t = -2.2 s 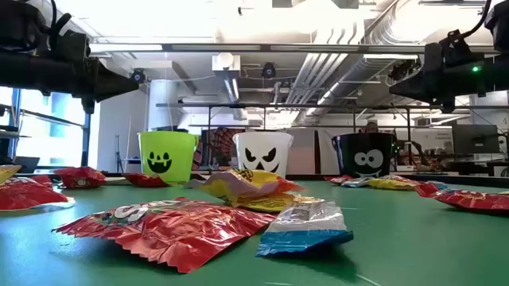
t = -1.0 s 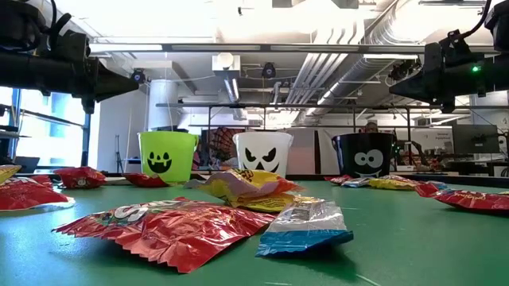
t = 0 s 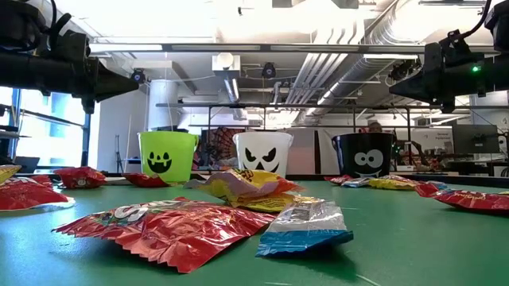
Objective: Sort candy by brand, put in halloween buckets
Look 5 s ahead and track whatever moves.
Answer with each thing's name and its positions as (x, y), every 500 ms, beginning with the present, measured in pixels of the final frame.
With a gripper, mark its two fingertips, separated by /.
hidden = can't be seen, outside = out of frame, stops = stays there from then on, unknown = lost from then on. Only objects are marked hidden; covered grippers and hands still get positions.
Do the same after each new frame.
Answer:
robot's left gripper: (139, 86)/(139, 86) (139, 86)/(139, 86) (139, 83)/(139, 83) (138, 72)/(138, 72) (137, 54)/(137, 54) (154, 49)/(154, 49) (194, 47)/(194, 47) (223, 92)/(223, 92) (229, 130)/(233, 125) (229, 161)/(235, 159) (217, 175)/(228, 172)

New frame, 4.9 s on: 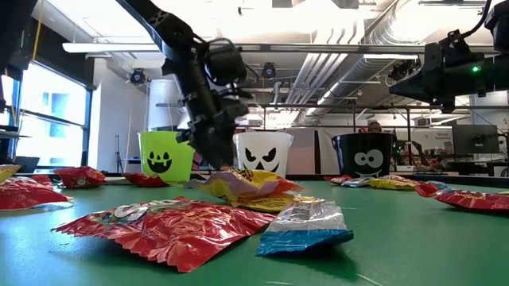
robot's left gripper: (218, 169)/(229, 166) (218, 182)/(229, 178) (226, 179)/(229, 178) (237, 155)/(237, 155) (242, 101)/(242, 101) (224, 54)/(224, 54) (226, 84)/(229, 79) (237, 154)/(243, 146) (230, 181)/(239, 175) (234, 186)/(241, 180) (238, 187)/(240, 186)

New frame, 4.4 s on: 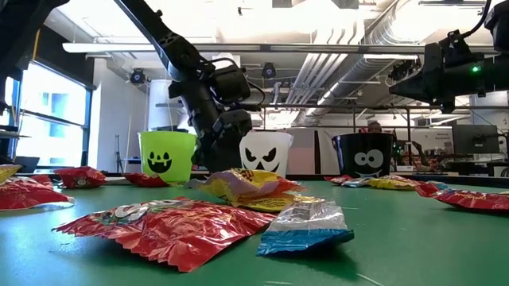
yellow Sour Patch candy packet: hidden hidden hidden (246, 131) (215, 107) (186, 107) (168, 130) hidden hidden hidden hidden
robot's left gripper: (233, 185)/(241, 179) (238, 187)/(241, 185) (243, 163)/(243, 163) (246, 107)/(246, 107) (220, 79)/(220, 79) (180, 88)/(180, 88) (174, 119)/(174, 119) (166, 135)/(166, 135) (166, 139)/(166, 139) (167, 134)/(170, 133) (187, 101)/(192, 99)

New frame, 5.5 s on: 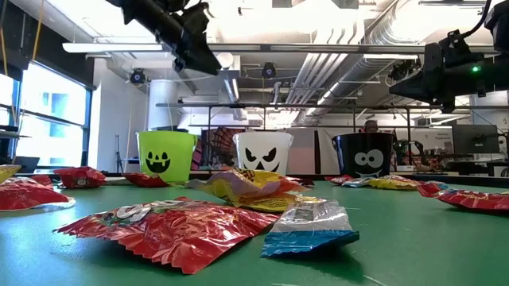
yellow Sour Patch candy packet: (392, 183) (392, 183) (392, 183) (392, 183) (392, 183) (392, 183) (392, 183) (392, 183) (392, 183) (393, 178) (375, 166)
robot's left gripper: (218, 72)/(221, 67) (234, 57)/(235, 53) (245, 50)/(245, 50) (248, 43)/(248, 43) (250, 44)/(250, 44) (251, 56)/(251, 56) (247, 66)/(247, 66) stops
robot's right gripper: (390, 91)/(390, 91) (390, 91)/(390, 91) (390, 90)/(390, 90) (391, 74)/(391, 74) (391, 60)/(391, 60) (383, 67)/(384, 70) (379, 85)/(387, 100) (372, 107)/(379, 121) (375, 157)/(379, 159) (377, 192)/(379, 190) (359, 179)/(359, 179)

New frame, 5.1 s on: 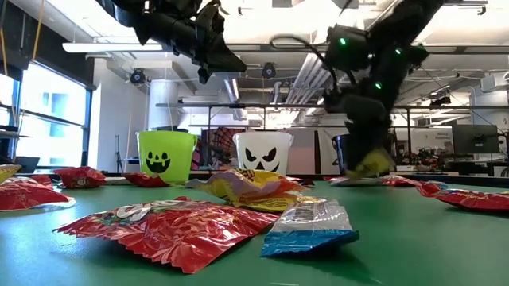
yellow Sour Patch candy packet: (370, 164) (305, 95) (279, 43) (270, 30) (247, 52) (224, 75) (198, 100) (167, 130) hidden hidden hidden
robot's left gripper: (246, 68)/(246, 68) (248, 65)/(248, 63) (259, 47)/(259, 41) (265, 31)/(264, 27) (262, 37)/(262, 37) (246, 66)/(246, 66) (182, 99)/(182, 99) (161, 131)/(161, 131) (171, 138)/(172, 138) (175, 120)/(180, 120) (193, 95)/(198, 93)
robot's right gripper: (347, 169)/(347, 169) (282, 88)/(282, 88) (261, 28)/(261, 28) (257, 13)/(257, 13) (255, 13)/(257, 18) (255, 19)/(262, 36) (257, 23)/(265, 40) (256, 23)/(264, 39) (257, 25)/(265, 41) (263, 39)/(268, 47) (262, 69)/(262, 69)

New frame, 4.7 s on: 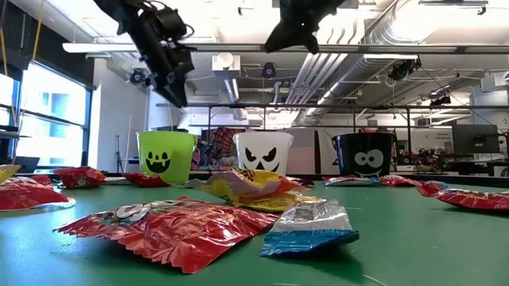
robot's left gripper: (182, 106)/(187, 105) (202, 90)/(206, 88) (219, 76)/(221, 74) (230, 65)/(232, 62) (239, 52)/(240, 49) (243, 43)/(244, 38) (244, 41)/(244, 36) stops
robot's right gripper: (265, 50)/(266, 51) (261, 70)/(261, 70) (307, 66)/(307, 66) (378, 61)/(378, 61) (402, 84)/(403, 97) (484, 156)/(477, 165) (504, 199)/(502, 206) (496, 189)/(496, 190) outside outside outside

